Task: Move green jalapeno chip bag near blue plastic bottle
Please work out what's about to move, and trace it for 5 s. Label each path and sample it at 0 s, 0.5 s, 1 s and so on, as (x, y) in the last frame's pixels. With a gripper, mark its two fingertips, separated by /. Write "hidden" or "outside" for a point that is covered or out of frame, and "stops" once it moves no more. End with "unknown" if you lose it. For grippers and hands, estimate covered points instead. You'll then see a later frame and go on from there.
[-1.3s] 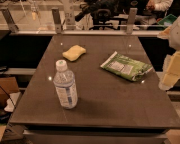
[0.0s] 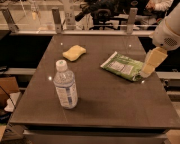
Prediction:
green jalapeno chip bag: (126, 67) (126, 67) (126, 67) (126, 67) (126, 67) (126, 66) (124, 65) (117, 68) (108, 72) (102, 76) (96, 79)
robot gripper with yellow fingers: (144, 75)/(150, 36) (137, 75)/(146, 40) (132, 77)/(143, 46) (131, 78)/(142, 49) (130, 79)/(140, 53) (129, 79)/(137, 59) (128, 76)/(132, 67) (123, 74)/(127, 67) (116, 77)/(120, 70) (109, 81)/(113, 73) (103, 84)/(107, 76)

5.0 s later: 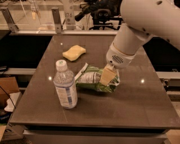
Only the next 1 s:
robot gripper with yellow fingers: (103, 84)/(107, 76) (100, 85)/(106, 72) (95, 93)/(109, 64)

